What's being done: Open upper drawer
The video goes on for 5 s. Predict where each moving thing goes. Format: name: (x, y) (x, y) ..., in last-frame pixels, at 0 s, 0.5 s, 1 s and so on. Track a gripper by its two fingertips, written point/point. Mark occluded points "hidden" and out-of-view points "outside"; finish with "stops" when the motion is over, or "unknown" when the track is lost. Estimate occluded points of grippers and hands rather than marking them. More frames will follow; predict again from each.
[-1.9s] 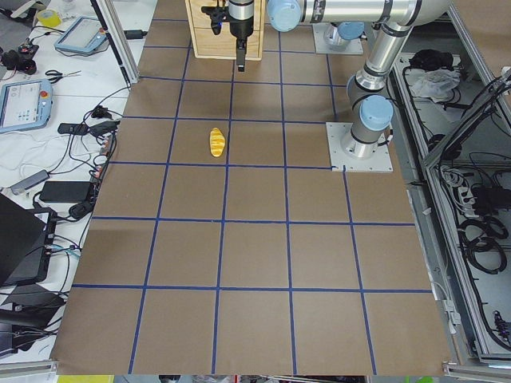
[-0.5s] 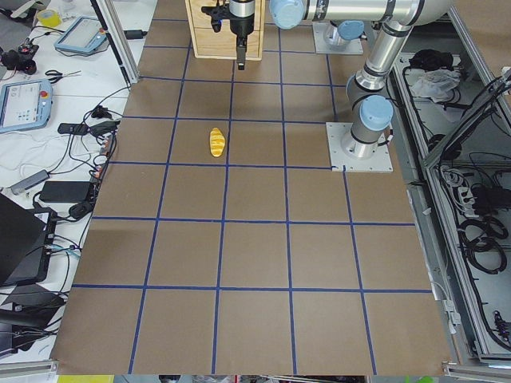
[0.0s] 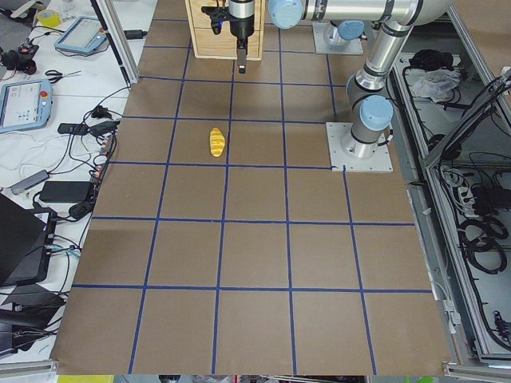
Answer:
robot's left gripper: (246, 74)/(246, 58) (244, 70)/(245, 54) (240, 55)/(239, 39) (235, 41)/(233, 24) (232, 33)/(229, 15) stops

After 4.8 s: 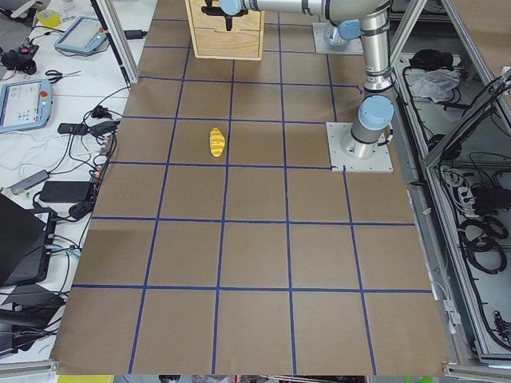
wooden drawer with black handle: (224, 14) (224, 14) (224, 14) (224, 15) (224, 15) (224, 17) (224, 18) (223, 20) (223, 23) (222, 25) (222, 28)
robot's left gripper: (231, 29)/(229, 11) (231, 30)/(228, 13) (230, 31)/(228, 14) (229, 33)/(227, 17) (227, 34)/(226, 19) (225, 35)/(225, 19) (223, 37)/(223, 21) (222, 41)/(221, 26) (218, 46)/(218, 31) (216, 50)/(216, 35) (214, 54)/(214, 39)

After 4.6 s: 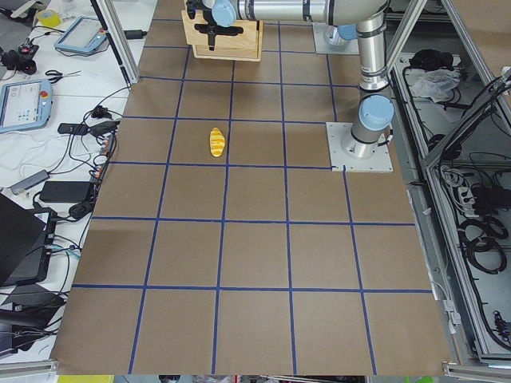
robot's left gripper: (215, 51)/(215, 36) (214, 55)/(213, 40) (214, 57)/(213, 42) (215, 58)/(214, 42) (217, 54)/(216, 38) (219, 46)/(218, 30) (220, 45)/(219, 28) (217, 53)/(218, 37) (220, 68)/(219, 51) (220, 73)/(220, 55) (228, 71)/(228, 53)

